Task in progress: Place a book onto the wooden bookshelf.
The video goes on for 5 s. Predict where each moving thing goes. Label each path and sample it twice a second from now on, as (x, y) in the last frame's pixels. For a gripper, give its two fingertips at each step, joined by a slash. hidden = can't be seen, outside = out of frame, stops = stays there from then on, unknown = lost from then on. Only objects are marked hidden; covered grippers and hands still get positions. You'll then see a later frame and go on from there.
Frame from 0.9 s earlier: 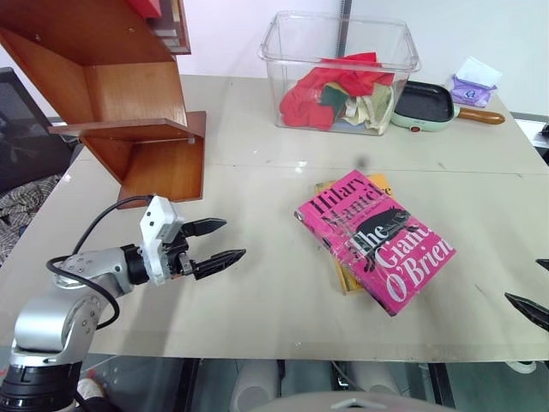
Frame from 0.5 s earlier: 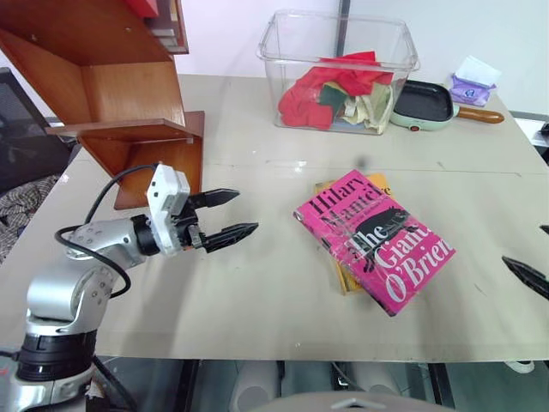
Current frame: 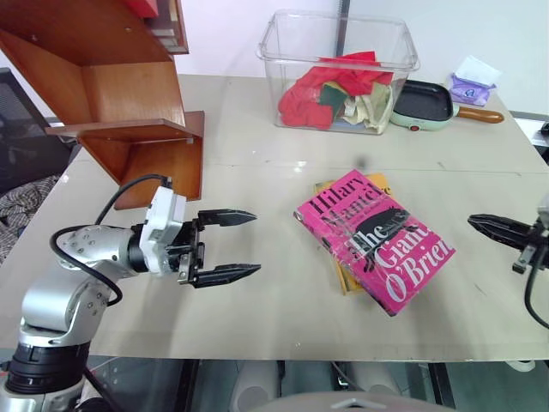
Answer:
pink hardcover book: (374, 239) (374, 239) (374, 239) (354, 246) (354, 246) (354, 246) (354, 246) (358, 246) (334, 217) (319, 126) (260, 26)
left gripper: (262, 266)/(257, 217) (258, 279)/(254, 230) (263, 282)/(256, 232) (257, 294)/(250, 246) (261, 283)/(247, 243) (264, 263)/(251, 248) (305, 245)/(293, 255) (335, 235)/(324, 246) (312, 211)/(307, 219) (298, 138)/(291, 136) (240, 37)/(235, 24)
right gripper: (468, 221)/(470, 216) (435, 220)/(437, 216) (417, 226)/(419, 221) (385, 223)/(388, 219) (443, 255)/(458, 219) (475, 297)/(484, 237) (480, 308)/(492, 243) (477, 301)/(494, 237) (463, 291)/(481, 231) (443, 252)/(465, 199) (441, 203)/(469, 156)

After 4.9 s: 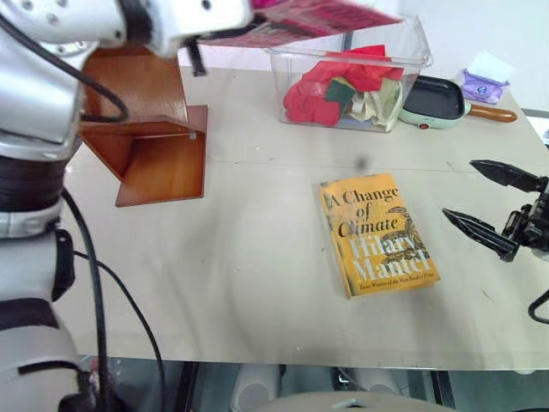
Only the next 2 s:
pink hardcover book: (293, 12) (127, 84) (114, 104) (114, 106) (109, 112)
left gripper: (266, 21)/(260, 10) (137, 100)/(136, 81) (148, 116)/(142, 98) (166, 145)/(142, 88) (305, 213)/(286, 173)
right gripper: (442, 209)/(469, 162) (437, 179)/(466, 130) (447, 193)/(470, 141) (447, 185)/(469, 128) (463, 221)/(486, 182)

